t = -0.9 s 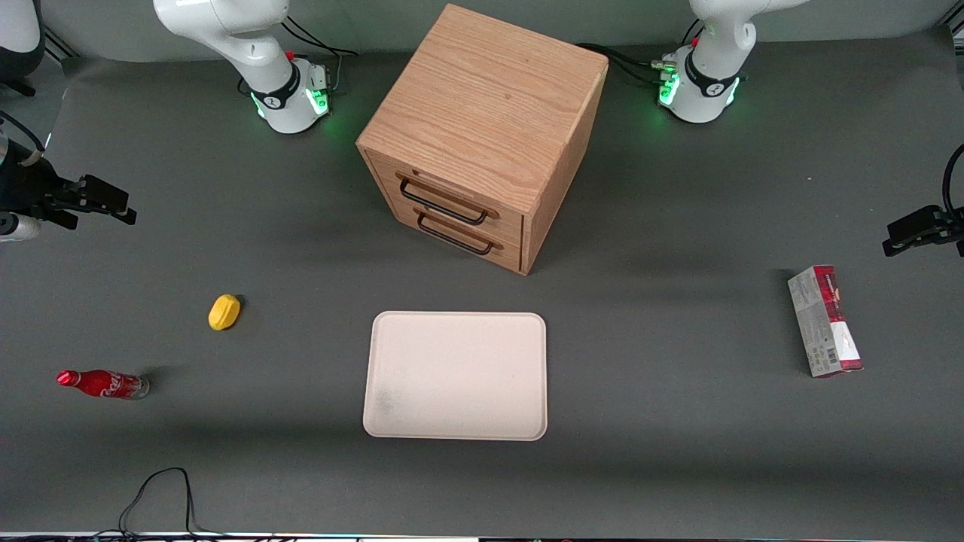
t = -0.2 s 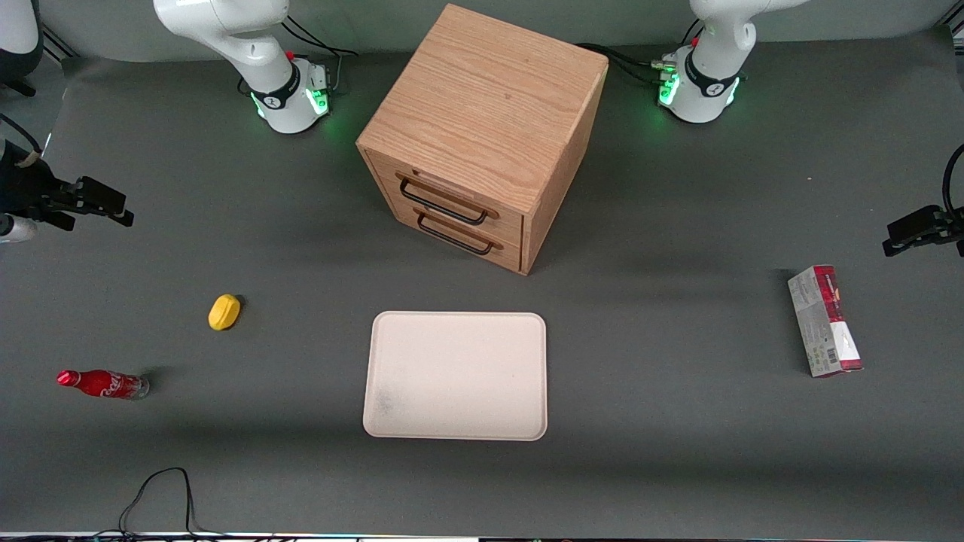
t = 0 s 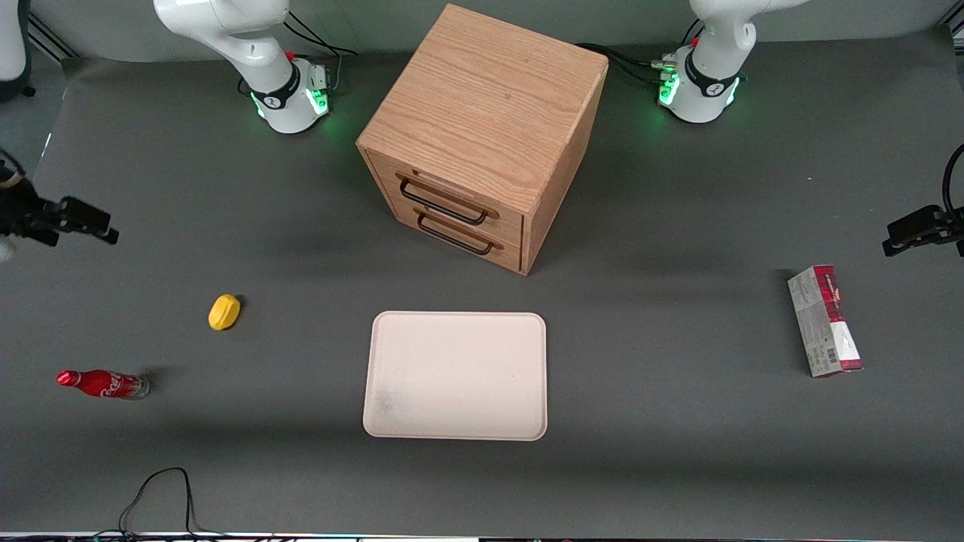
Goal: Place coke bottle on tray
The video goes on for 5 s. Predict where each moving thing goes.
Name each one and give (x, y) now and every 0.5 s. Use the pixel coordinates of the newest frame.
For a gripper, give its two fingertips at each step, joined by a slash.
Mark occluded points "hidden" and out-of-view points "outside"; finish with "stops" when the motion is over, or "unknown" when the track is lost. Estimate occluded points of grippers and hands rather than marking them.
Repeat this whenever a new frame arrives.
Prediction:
red coke bottle: (105, 384) (105, 384) (105, 384) (105, 384) (105, 384) (114, 372) (125, 358) (146, 346) (243, 359) (340, 372) (370, 378)
left gripper: (116, 238)/(108, 220) (78, 326)/(72, 314) (86, 362)/(80, 350) (90, 370)/(86, 358) (94, 379)/(92, 366) (100, 368)/(97, 354) (106, 353)/(100, 337) (124, 341)/(117, 324) (230, 355)/(229, 337) (335, 370)/(340, 350) (368, 378)/(373, 359)

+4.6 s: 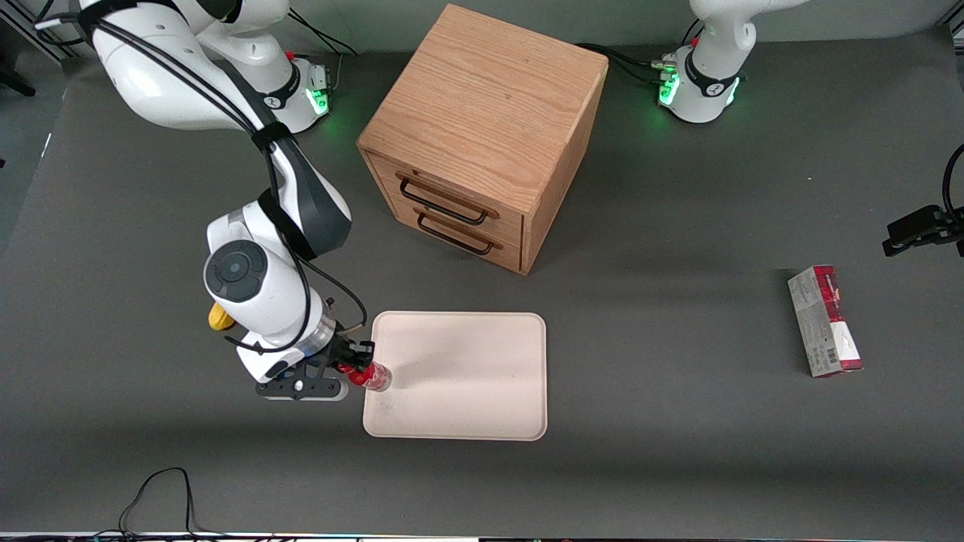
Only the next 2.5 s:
red coke bottle: (366, 375) (372, 379) (378, 382) stops
left gripper: (363, 373)/(369, 354) (369, 380)/(375, 360) (376, 386)/(381, 367) (362, 384)/(366, 365) (266, 345)/(266, 328) (206, 263)/(201, 243)

